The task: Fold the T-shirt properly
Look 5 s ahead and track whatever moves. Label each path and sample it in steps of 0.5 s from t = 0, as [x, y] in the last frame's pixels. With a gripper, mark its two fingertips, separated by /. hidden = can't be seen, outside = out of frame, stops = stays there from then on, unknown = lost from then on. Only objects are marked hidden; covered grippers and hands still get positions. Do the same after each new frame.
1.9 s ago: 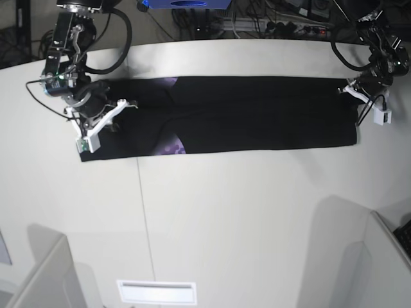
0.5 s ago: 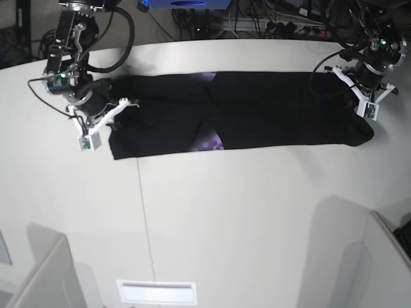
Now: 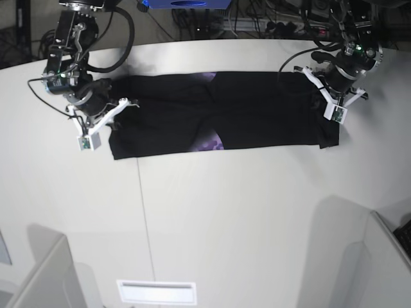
black printed T-shirt: [223, 112] [217, 113] stops
robot's left gripper: [312, 108]/[310, 107] [274, 107]/[272, 107] [266, 111]/[264, 110] [259, 109]/[257, 108] [259, 109]/[257, 107] [268, 113]/[248, 105] [252, 115]/[226, 101] [329, 107]/[328, 107] [368, 91]/[368, 91] [366, 91]/[366, 91] [349, 93]/[349, 93]
robot's right gripper: [121, 132]/[121, 132] [122, 132]/[121, 132] [122, 132]/[121, 132] [122, 132]/[121, 132] [122, 132]/[121, 132] [122, 132]/[121, 132] [122, 131]/[121, 131] [140, 135]/[111, 133] [129, 125]/[99, 119] [145, 125]/[116, 121] [136, 121]/[125, 119]

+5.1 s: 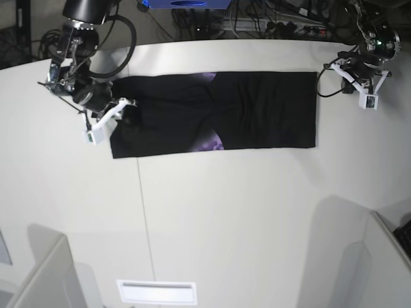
black printed T-shirt: [214, 113] [208, 114] [203, 115] [216, 115] [231, 114] [245, 113] [249, 112] [252, 110] stops
robot's left gripper: [343, 93]/[343, 93] [327, 98]/[327, 98] [305, 110]/[305, 110] [291, 111]/[291, 111] [291, 110]/[291, 110] [291, 110]/[291, 110] [290, 110]/[290, 110] [290, 110]/[290, 110] [301, 104]/[301, 104] [328, 93]/[328, 93] [362, 84]/[362, 84]
robot's right gripper: [136, 122]/[126, 121] [126, 124]/[124, 124] [119, 133]/[117, 133] [152, 136]/[150, 136] [196, 134]/[193, 135] [239, 123]/[236, 125] [259, 123]/[257, 124] [281, 118]/[279, 120] [290, 116]/[288, 118] [294, 118]/[292, 120] [287, 114]/[282, 118]

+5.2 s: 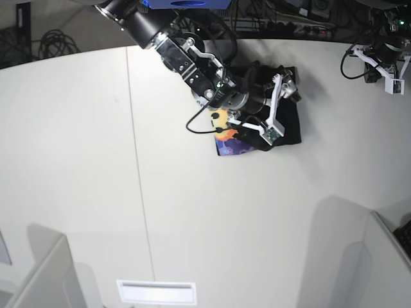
black printed T-shirt: [253, 108] [256, 107] [262, 107] [265, 107] [265, 107] [260, 109] [253, 111] [239, 107] [228, 104] [228, 110] [224, 118]
robot's left gripper: [366, 82]/[365, 82] [366, 84]/[366, 84] [366, 84]/[366, 84] [354, 82]/[354, 82] [355, 102]/[328, 101] [311, 112]/[289, 115] [284, 116]/[277, 118] [259, 124]/[254, 122] [236, 129]/[233, 124] [222, 137]/[221, 130] [217, 139]/[217, 132]
robot's right gripper: [299, 104]/[271, 124] [324, 90]/[301, 112] [342, 84]/[323, 112] [261, 163]/[261, 163] [219, 153]/[219, 153] [212, 141]/[212, 141] [175, 141]/[175, 141] [95, 122]/[95, 122] [71, 97]/[71, 97] [76, 74]/[76, 74] [78, 68]/[78, 67]

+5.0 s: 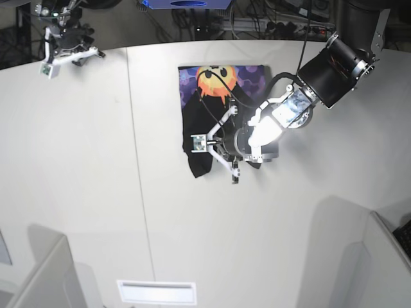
robot's left gripper: [217, 139]/[217, 132] [218, 153]/[217, 133] [222, 175]/[222, 141] [211, 190]/[213, 155] [238, 194]/[238, 194] [259, 145]/[258, 145] [275, 93]/[275, 93] [283, 35]/[283, 35] outside outside [267, 6]/[267, 6]
robot's right gripper: [78, 68]/[78, 67] [79, 72]/[79, 72] [79, 73]/[79, 73] [96, 79]/[96, 79] [85, 83]/[85, 83] [84, 81]/[84, 81] [83, 51]/[83, 51] [93, 11]/[93, 11] outside outside outside

